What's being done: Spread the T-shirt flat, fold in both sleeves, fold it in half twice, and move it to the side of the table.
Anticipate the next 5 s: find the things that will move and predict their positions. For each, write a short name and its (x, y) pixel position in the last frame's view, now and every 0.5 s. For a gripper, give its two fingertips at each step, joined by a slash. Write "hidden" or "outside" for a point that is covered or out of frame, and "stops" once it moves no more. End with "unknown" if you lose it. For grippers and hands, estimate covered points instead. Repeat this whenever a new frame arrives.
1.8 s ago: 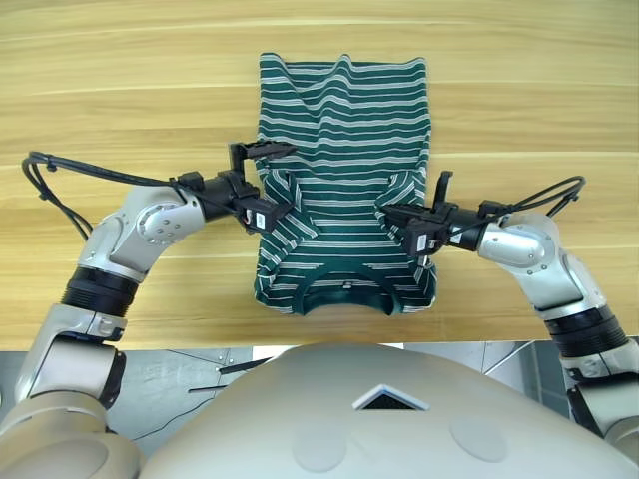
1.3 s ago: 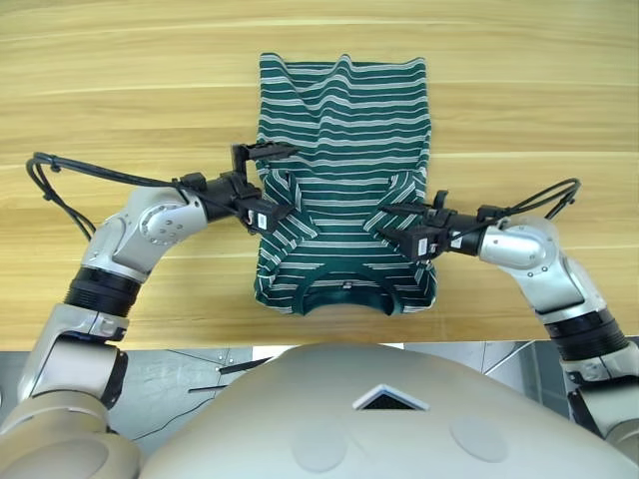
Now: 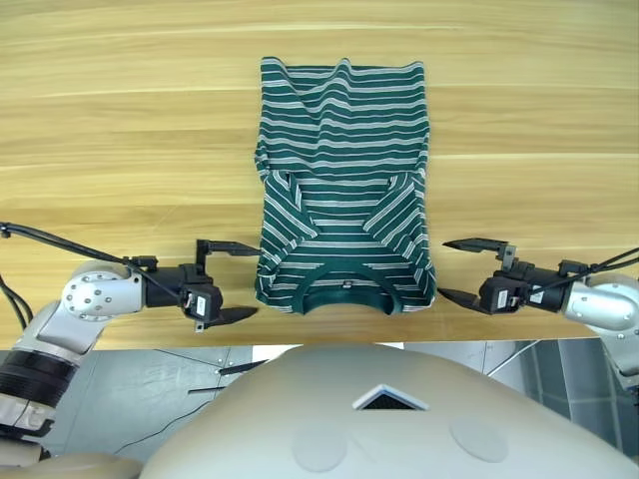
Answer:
green striped T-shirt: (345, 186) (345, 186) (345, 186) (345, 186) (347, 209) (346, 228) (350, 168) (332, 138) (332, 138) (327, 139) (321, 154)
left gripper: (262, 251)/(259, 309) (279, 249)/(270, 302) (279, 271)/(272, 298) (275, 277)/(271, 285) (288, 294)/(283, 302) (257, 286)/(251, 298) (262, 101)/(258, 118) (268, 84)/(267, 93) (269, 90)/(269, 98) (214, 30)/(243, 41) (203, 5)/(237, 16)
right gripper: (442, 243)/(436, 289) (422, 260)/(422, 309) (422, 273)/(423, 303) (420, 286)/(421, 293) (427, 308)/(430, 316) (456, 301)/(461, 313) (460, 107)/(460, 123) (411, 95)/(411, 104) (410, 97)/(409, 105) (433, 90)/(407, 125) (420, 140)/(391, 197)

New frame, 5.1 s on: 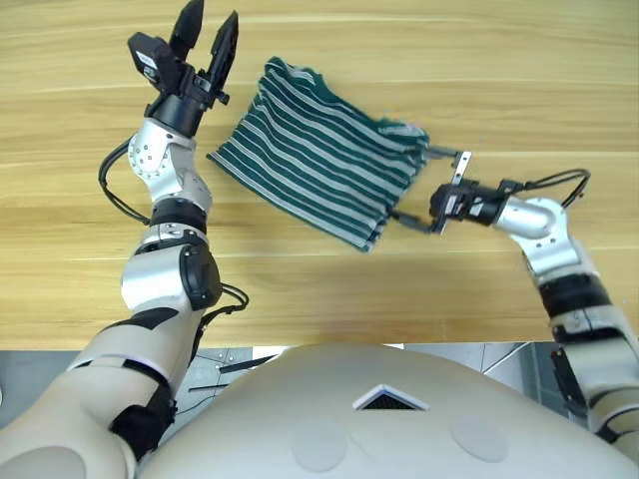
green striped T-shirt: (319, 157) (314, 156) (314, 147) (325, 122) (298, 161) (302, 159) (321, 166) (340, 183) stops
left gripper: (201, 0)/(236, 11) (177, 0)/(207, 5) (160, 4)/(186, 6) (170, 18)/(195, 25) (176, 18)/(200, 26) (164, 10)/(188, 15) (150, 0)/(175, 0) (164, 5)/(197, 24) (194, 73)/(221, 123) (256, 225)/(257, 257) (277, 241)/(273, 276)
right gripper: (417, 150)/(387, 212) (367, 125)/(352, 187) (343, 96)/(330, 154) (389, 72)/(342, 118) (334, 102)/(295, 149) (336, 48)/(319, 110) (352, 86)/(342, 142) (416, 69)/(379, 132) (491, 50)/(431, 122) (441, 200)/(432, 259) (396, 237)/(399, 293)

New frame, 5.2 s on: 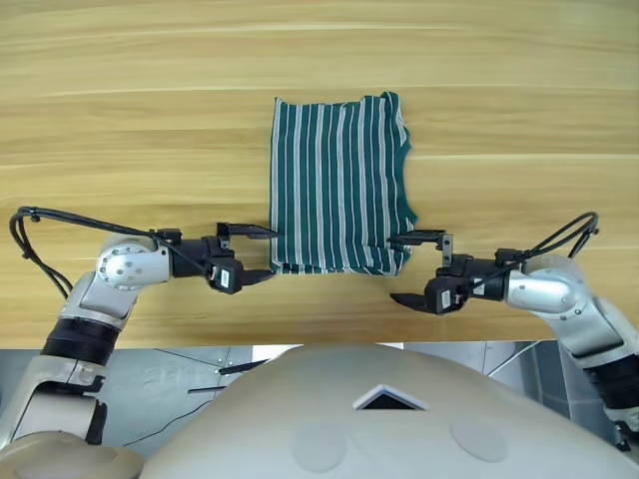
green striped T-shirt: (340, 185) (341, 185) (342, 185) (343, 196) (346, 215) (348, 204) (347, 188) (344, 168) (351, 157) (355, 151) (355, 150)
left gripper: (281, 235)/(277, 273) (284, 244)/(280, 270) (287, 254)/(283, 267) (290, 268)/(287, 274) (292, 270)/(288, 279) (287, 201)/(284, 210) (290, 146)/(288, 155) (300, 123)/(300, 131) (292, 107)/(303, 123) (269, 63)/(287, 72) (233, 23)/(244, 26)
right gripper: (386, 239)/(389, 295) (388, 247)/(391, 285) (390, 255)/(393, 274) (395, 268)/(398, 277) (405, 273)/(409, 284) (417, 208)/(421, 220) (415, 162)/(417, 173) (402, 147)/(401, 155) (418, 123)/(405, 140) (443, 108)/(409, 126) (499, 65)/(460, 83)

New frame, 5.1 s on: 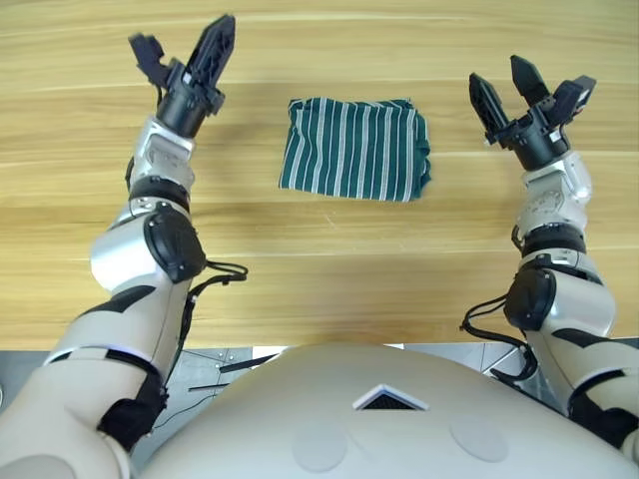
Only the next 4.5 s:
green striped T-shirt: (355, 150) (355, 150) (355, 150) (365, 145) (390, 139) (480, 139) (554, 156) (567, 161) stops
left gripper: (226, 15)/(235, 18) (289, 103)/(290, 109) (303, 146)/(301, 152) (313, 153)/(310, 159) (328, 144)/(326, 151) (196, 28)/(208, 30) (121, 46)/(128, 46) (124, 80)/(128, 81) (137, 91)/(142, 92) (148, 85)/(153, 86)
right gripper: (512, 55)/(472, 73) (421, 61)/(398, 82) (347, 94)/(340, 104) (336, 104)/(333, 110) (373, 100)/(369, 105) (504, 104)/(499, 106) (618, 123)/(617, 120) outside (402, 56)/(398, 57) (423, 71)/(418, 72)

